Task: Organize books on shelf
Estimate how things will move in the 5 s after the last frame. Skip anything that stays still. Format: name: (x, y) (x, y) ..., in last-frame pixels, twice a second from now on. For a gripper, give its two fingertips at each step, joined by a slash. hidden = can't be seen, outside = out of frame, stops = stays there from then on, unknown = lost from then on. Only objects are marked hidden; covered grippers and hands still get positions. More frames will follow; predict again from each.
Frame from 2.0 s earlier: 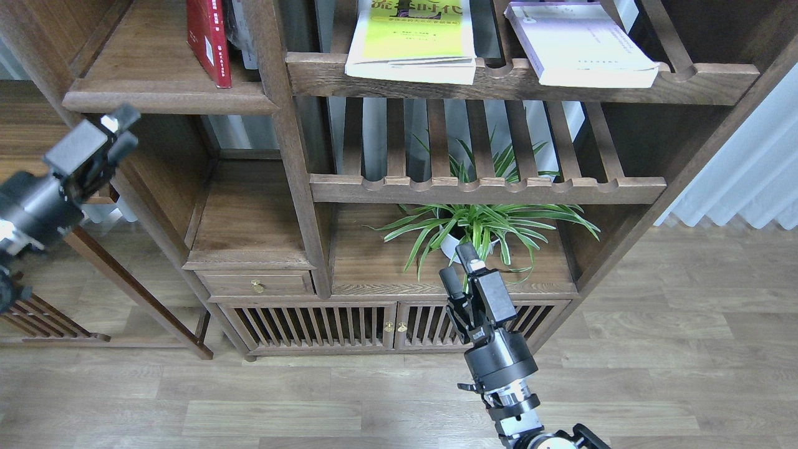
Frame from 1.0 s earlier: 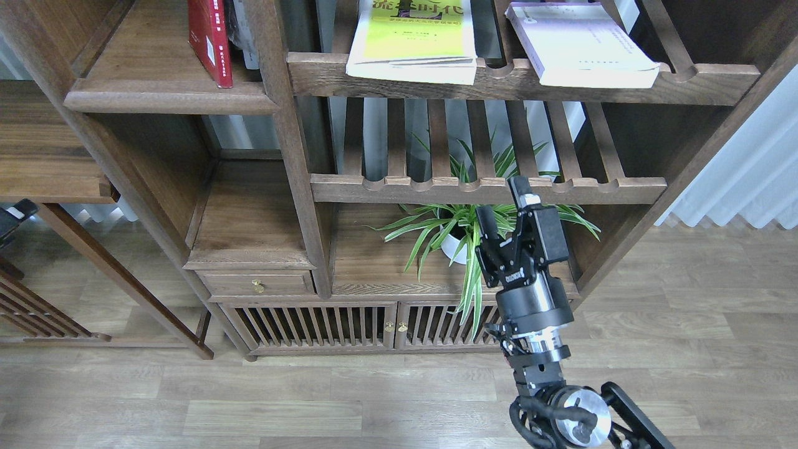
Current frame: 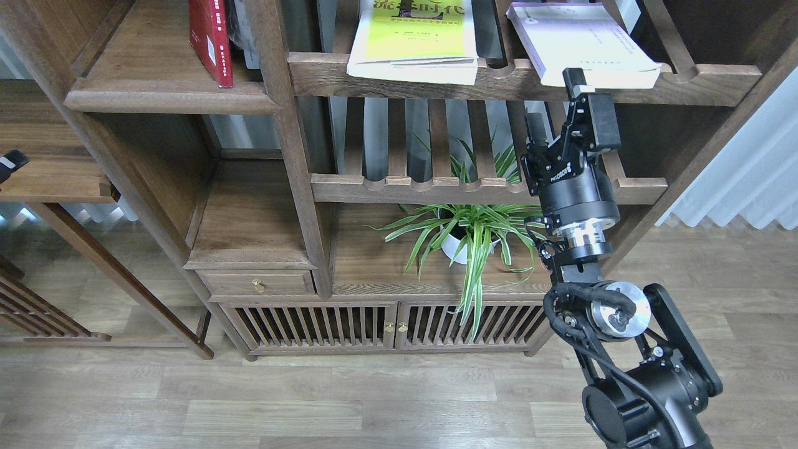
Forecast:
white and lavender book: (580, 41) (580, 41) (580, 41) (580, 41) (580, 41) (580, 41) (580, 41) (580, 41) (580, 41) (580, 32) (585, 14)
robot's left gripper: outside/(44, 194) outside/(44, 197) outside/(37, 206) outside/(36, 207) outside/(33, 204) outside/(31, 203) outside/(30, 202) outside/(29, 202) outside/(28, 202) outside/(26, 201) outside/(11, 208)
robot's right gripper: (578, 93)/(514, 94) (599, 95)/(536, 92) (596, 87)/(533, 84) (597, 82)/(534, 79) (605, 77)/(542, 73) (606, 70)/(543, 66) (611, 65)/(547, 62) (616, 55)/(551, 53) (614, 52)/(556, 50) (595, 45)/(591, 44) (596, 17)/(592, 16)

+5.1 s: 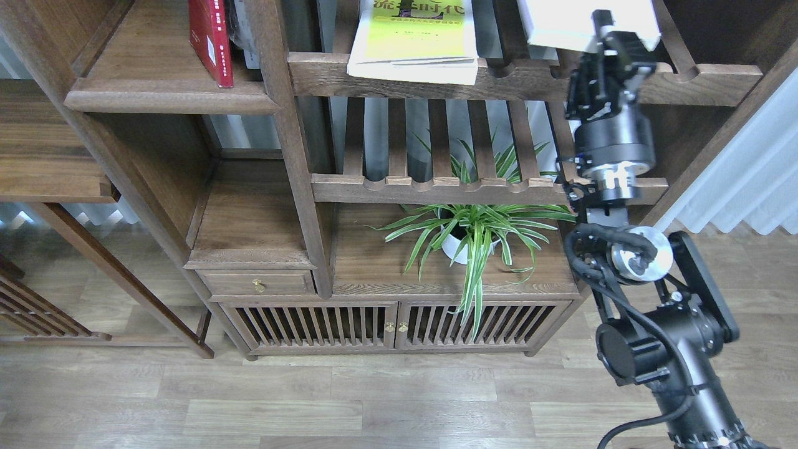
white and lavender book: (586, 11) (753, 53) (696, 188) (554, 192) (440, 158) (423, 180) (405, 203) (381, 218) (362, 236) (335, 253) (331, 258)
robot's left gripper: outside/(10, 209) outside/(11, 212) (17, 186)/(72, 224) (97, 207)/(146, 238) (156, 170)/(198, 214) (117, 141)/(176, 182) (134, 203)/(186, 231) (166, 204)/(212, 232) (201, 221)/(244, 253) (238, 212)/(279, 247) (287, 221)/(321, 259)
robot's right gripper: (615, 13)/(611, 13) (766, 82)/(762, 81) (707, 224)/(703, 223) (569, 223)/(566, 223) (468, 177)/(464, 178) (454, 203)/(449, 205) (436, 233)/(430, 235) (416, 248)/(411, 251) (385, 269)/(378, 272) (369, 280)/(365, 282) (365, 283)/(361, 285)

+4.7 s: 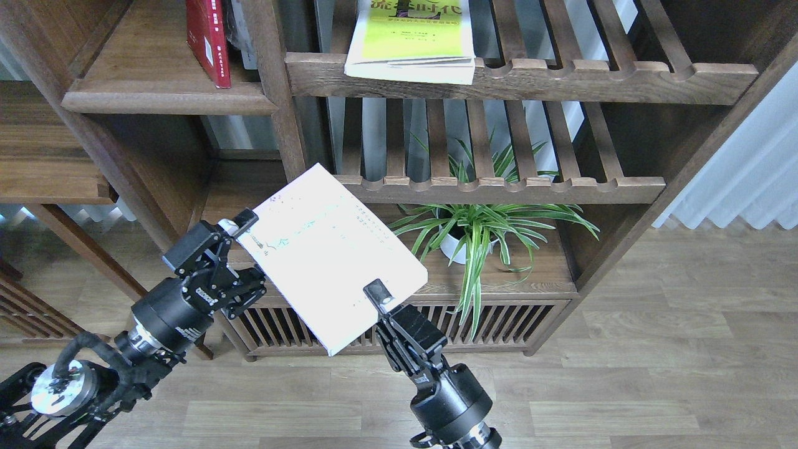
white and lavender book: (329, 257) (333, 258) (337, 260) (337, 259) (296, 254) (199, 242) (90, 169) (31, 68) (29, 20) (68, 9) (124, 9)
robot's left gripper: (266, 218)/(305, 257) (300, 222)/(326, 251) (335, 242)/(344, 252) (335, 247)/(338, 251) (309, 241)/(311, 244) (219, 240)/(221, 243) (85, 177)/(88, 182) outside outside outside outside
robot's right gripper: (368, 280)/(365, 282) (362, 285)/(359, 287) (359, 288)/(356, 290) (391, 269)/(359, 288) (423, 263)/(365, 296) (444, 258)/(387, 286) stops

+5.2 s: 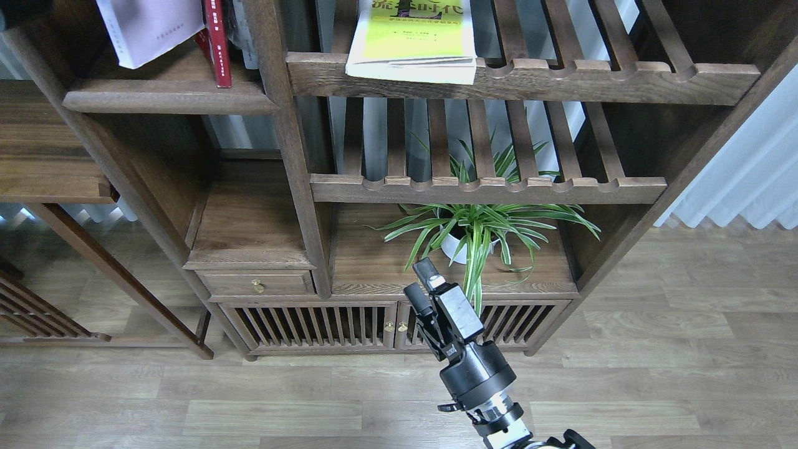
white and lavender book: (146, 11) (162, 9) (172, 17) (172, 11) (182, 16) (187, 20) stops
red book: (211, 30) (211, 30) (211, 30) (211, 30) (213, 30) (215, 30) (218, 30) (225, 31) stops
robot's left gripper: outside outside outside outside outside outside outside outside/(210, 9) stops

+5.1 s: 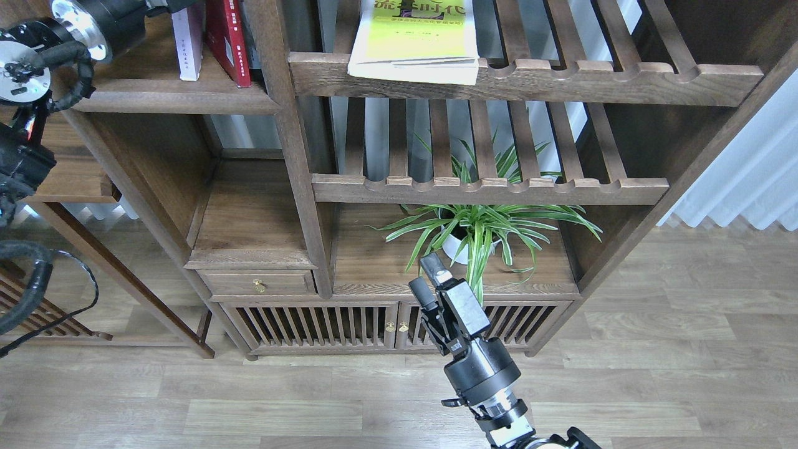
robot's left gripper: outside/(213, 6) outside/(215, 0) outside outside outside outside outside outside outside (112, 17)/(174, 68) (132, 99)/(187, 143)
robot's right gripper: (447, 251)/(390, 279) (447, 251)/(390, 279) (447, 251)/(390, 279) (447, 251)/(390, 279) (446, 251)/(389, 280) (446, 251)/(389, 279) (446, 250)/(389, 278) (446, 249)/(389, 277) (450, 247)/(393, 275) (454, 245)/(396, 272) (449, 228)/(390, 257)

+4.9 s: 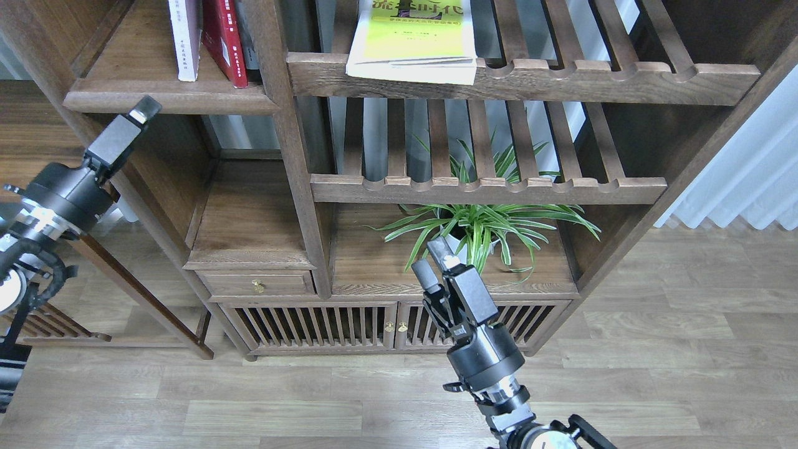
yellow-green book: (413, 32) (413, 32) (413, 32) (413, 32) (413, 32) (413, 32) (413, 32) (413, 32) (411, 26) (408, 21) (403, 7)
robot's left gripper: (130, 89)/(184, 134) (126, 154)/(177, 193) (107, 155)/(160, 194) (92, 148)/(148, 187) (93, 143)/(149, 183) (94, 129)/(150, 170) (92, 126)/(149, 168) (92, 125)/(149, 166) (92, 124)/(149, 166) (86, 121)/(145, 162) (75, 117)/(136, 158)
robot's right gripper: (452, 233)/(393, 261) (441, 215)/(382, 244) (425, 163)/(366, 193) (398, 120)/(339, 155) (403, 85)/(344, 120) (416, 51)/(356, 86) (434, 39)/(373, 71) (430, 41)/(377, 68) (428, 33)/(385, 55) (412, 38)/(389, 50) (398, 26)/(386, 32)

